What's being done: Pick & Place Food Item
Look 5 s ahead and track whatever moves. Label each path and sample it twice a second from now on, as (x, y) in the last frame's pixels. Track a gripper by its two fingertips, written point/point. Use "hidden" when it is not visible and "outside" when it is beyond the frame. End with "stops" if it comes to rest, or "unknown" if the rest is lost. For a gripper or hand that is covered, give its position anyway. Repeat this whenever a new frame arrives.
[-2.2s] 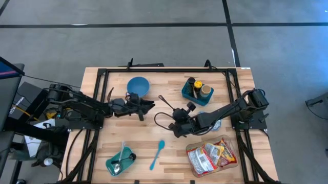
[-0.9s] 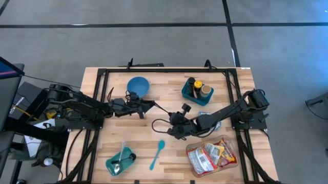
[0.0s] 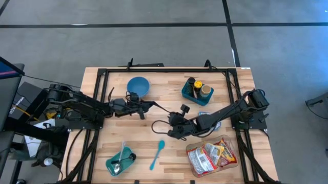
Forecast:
black metal spoon: (164, 109) (164, 109) (163, 112) (159, 120) (152, 129) (143, 137) (135, 143) (126, 149) (118, 155) (120, 157) (121, 157)
robot's left gripper: (155, 103)/(155, 103) (155, 102)/(155, 102) (154, 104)/(154, 104) (148, 112)/(148, 112) (142, 117)/(142, 117) (138, 126)/(138, 127) (132, 128)/(132, 128) (126, 131)/(126, 131) (124, 143)/(124, 143) (127, 144)/(127, 144) (127, 144)/(127, 145)
robot's right gripper: (168, 115)/(169, 114) (168, 117)/(169, 114) (170, 118)/(172, 115) (181, 110)/(184, 107) (187, 105)/(189, 103) (187, 104)/(189, 102) stops

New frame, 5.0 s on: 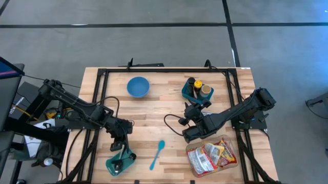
robot's left gripper: (127, 144)/(127, 145) (127, 143)/(127, 145) (128, 145)/(127, 148) (128, 146)/(127, 148) (139, 141)/(139, 143) (154, 123)/(154, 125) (156, 120)/(155, 123) stops
robot's right gripper: (186, 102)/(188, 100) (186, 102)/(188, 100) (186, 102)/(188, 100) (187, 103)/(189, 101) (187, 103)/(189, 101) (187, 103)/(189, 101) (187, 101)/(189, 99) (185, 104)/(188, 102) (185, 102)/(188, 100) (185, 100)/(188, 98) (175, 113)/(176, 111)

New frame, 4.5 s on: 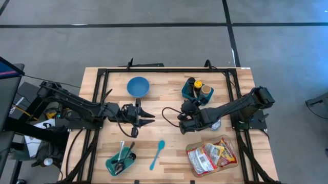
robot's left gripper: (155, 117)/(155, 120) (155, 118)/(155, 121) (155, 118)/(155, 121) (155, 119)/(155, 122) (160, 126)/(160, 127) (161, 133)/(161, 133) (157, 141)/(157, 141) (160, 146)/(160, 146) (158, 149)/(158, 149) (159, 152)/(159, 152) (162, 156)/(162, 156)
robot's right gripper: (185, 100)/(188, 98) (175, 113)/(176, 111) (169, 122)/(169, 119) (174, 119)/(174, 116) (180, 115)/(180, 112) (183, 112)/(184, 109) stops

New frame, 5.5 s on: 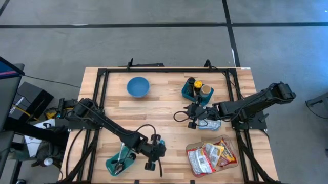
robot's left gripper: (162, 156)/(162, 156) (161, 157)/(161, 157) (159, 156)/(159, 156) (159, 153)/(159, 153) (155, 144)/(155, 144) (155, 146)/(155, 146) (155, 147)/(155, 147) (159, 147)/(159, 147) (164, 145)/(164, 145) (162, 146)/(162, 146) (157, 148)/(157, 148)
robot's right gripper: (183, 111)/(183, 108) (183, 111)/(183, 108) (183, 111)/(183, 108) (183, 111)/(183, 108) (183, 111)/(183, 108) (183, 111)/(184, 108) (183, 112)/(183, 109) (183, 112)/(183, 109) (183, 108)/(184, 106) (184, 103)/(185, 100) (184, 102)/(185, 99)

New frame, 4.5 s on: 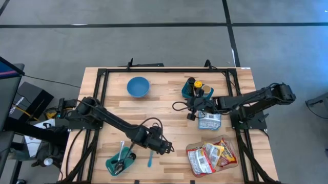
robot's left gripper: (162, 146)/(162, 146) (157, 148)/(157, 148) (157, 148)/(157, 148) (160, 148)/(160, 148) (158, 153)/(158, 153) (157, 154)/(157, 154) (153, 152)/(153, 152) (150, 149)/(150, 149) (149, 144)/(149, 144) (149, 146)/(149, 146) (148, 147)/(148, 147)

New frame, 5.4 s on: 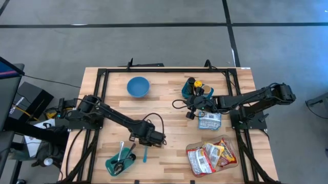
robot's left gripper: (147, 144)/(147, 144) (147, 144)/(148, 144) (146, 141)/(151, 142) (146, 143)/(150, 144) (146, 145)/(151, 146) (145, 144)/(149, 145) (144, 146)/(149, 147) (140, 144)/(145, 145) (140, 143)/(145, 143) (142, 144)/(146, 144) (143, 144)/(145, 144)

